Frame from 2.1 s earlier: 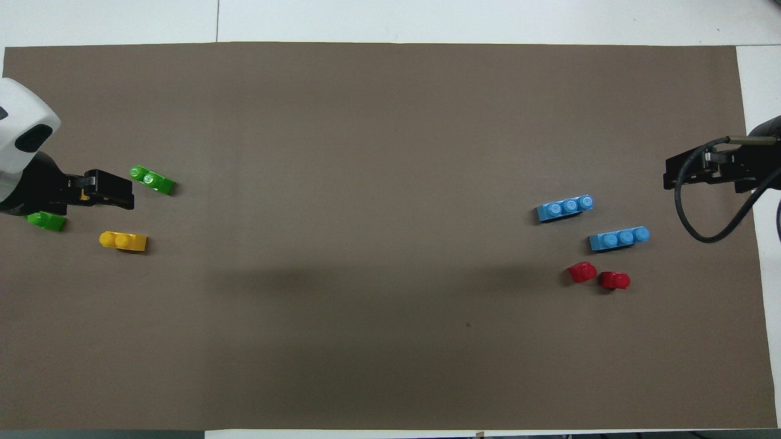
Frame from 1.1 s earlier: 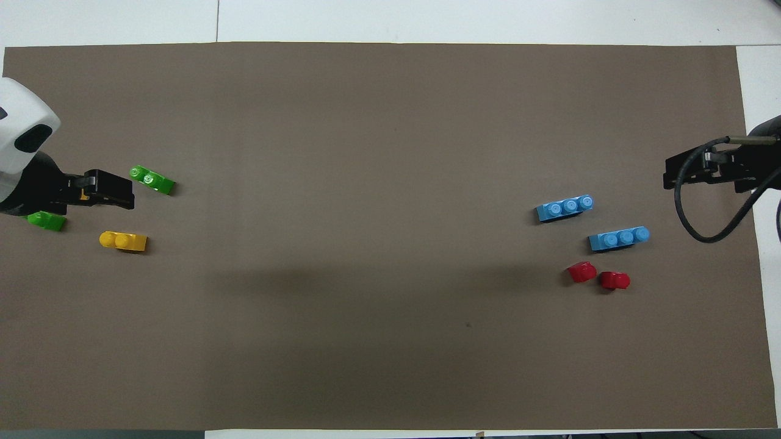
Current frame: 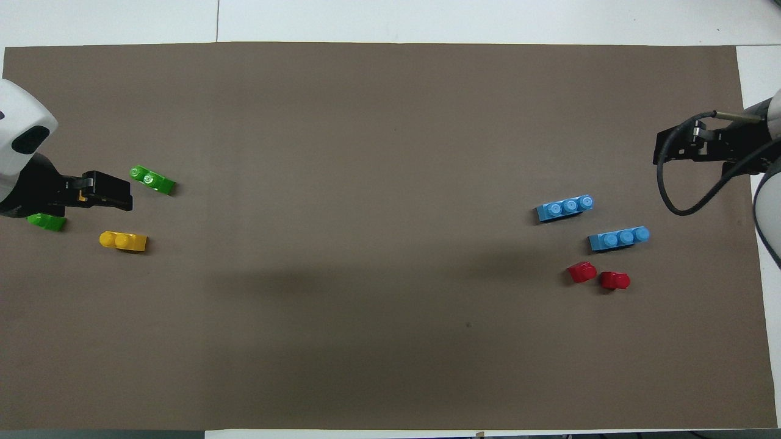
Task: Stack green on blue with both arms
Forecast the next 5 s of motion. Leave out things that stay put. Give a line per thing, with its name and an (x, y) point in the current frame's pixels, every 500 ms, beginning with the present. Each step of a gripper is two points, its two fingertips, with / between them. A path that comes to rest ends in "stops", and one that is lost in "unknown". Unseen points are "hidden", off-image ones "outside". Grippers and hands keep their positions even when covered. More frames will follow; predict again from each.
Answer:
robot's left gripper: (124, 204)/(61, 211) (130, 195)/(74, 221) (134, 185)/(95, 229) (136, 182)/(107, 228) (142, 173)/(120, 217) (139, 156)/(120, 199) (146, 150)/(129, 191) (147, 147)/(130, 187) (145, 144)/(129, 184) (148, 146)/(133, 185) (150, 147)/(135, 186)
robot's right gripper: (713, 167)/(650, 153) (676, 166)/(622, 142) (653, 175)/(612, 134) (630, 184)/(607, 136) (612, 193)/(597, 144) (606, 202)/(595, 155) (601, 207)/(589, 162) (594, 208)/(583, 166) (589, 219)/(577, 178) (582, 222)/(572, 184) (573, 211)/(569, 194)

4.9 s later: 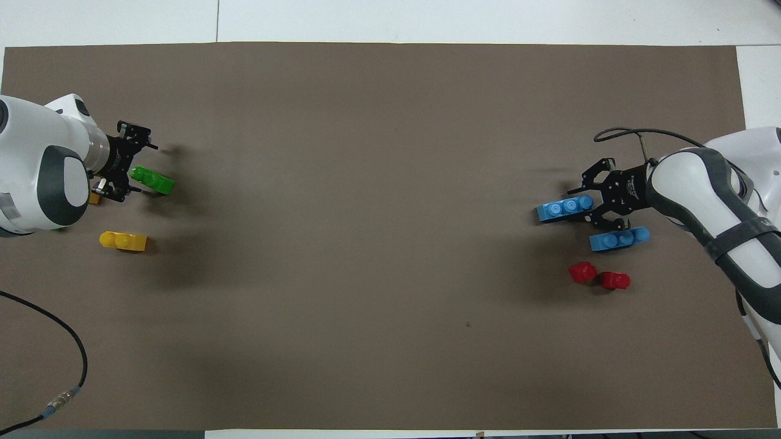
green brick: (153, 180) (153, 180) (153, 177) (154, 177) (161, 173) (240, 187) (298, 209) (332, 232) (345, 236) (348, 239) (355, 241)
long blue brick: (565, 209) (554, 199) (442, 201) (391, 216) (377, 222) (372, 232) (369, 241) stops
robot's left gripper: (150, 147)/(135, 186) (150, 147)/(135, 185) (151, 163)/(144, 178) (153, 165)/(146, 179) (169, 162)/(161, 178) (234, 176)/(228, 193) (294, 197)/(288, 214) (323, 218)/(320, 236) (335, 222)/(333, 240) (342, 228)/(340, 246) (345, 228)/(344, 246)
robot's right gripper: (575, 215)/(569, 192) (550, 200)/(546, 184) (454, 210)/(452, 193) (403, 226)/(403, 210) (385, 233)/(387, 217) (383, 242)/(385, 226) (380, 248)/(380, 233) stops

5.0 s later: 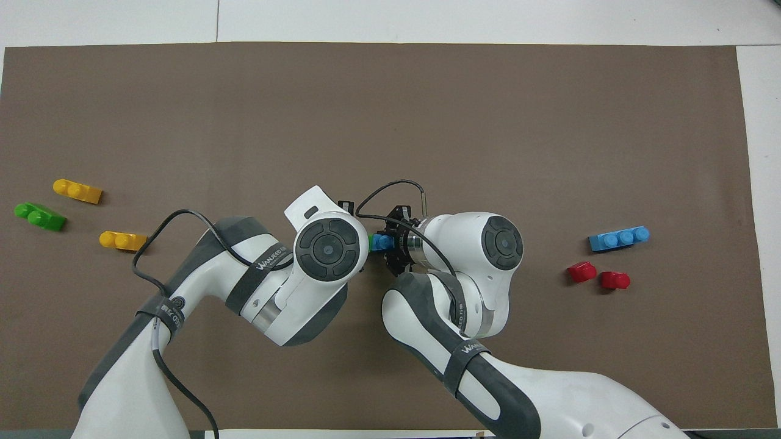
robot's left gripper: (345, 228)/(344, 246) (345, 226)/(343, 244) (354, 231)/(352, 248) (350, 227)/(348, 244) (349, 227)/(348, 244) (350, 229)/(349, 246) (349, 233)/(348, 250) (350, 234)/(349, 250) (354, 236)/(353, 253) (354, 223)/(350, 260) (354, 220)/(350, 263)

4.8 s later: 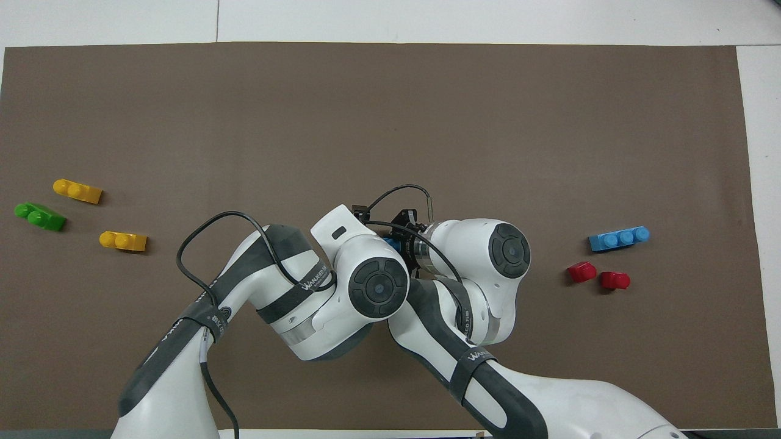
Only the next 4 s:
robot's left gripper: (354, 220)/(350, 264) (355, 218)/(350, 262) (317, 193)/(311, 238) (288, 174)/(279, 219) (266, 155)/(253, 200) (233, 146)/(208, 188) (198, 149)/(160, 185) (151, 165)/(94, 185) (100, 205)/(30, 212)
robot's right gripper: (387, 252)/(387, 236) (393, 264)/(391, 228) (429, 252)/(421, 210) (527, 228)/(493, 197) (641, 207)/(587, 194) (695, 214)/(632, 209) (726, 213)/(660, 209) stops

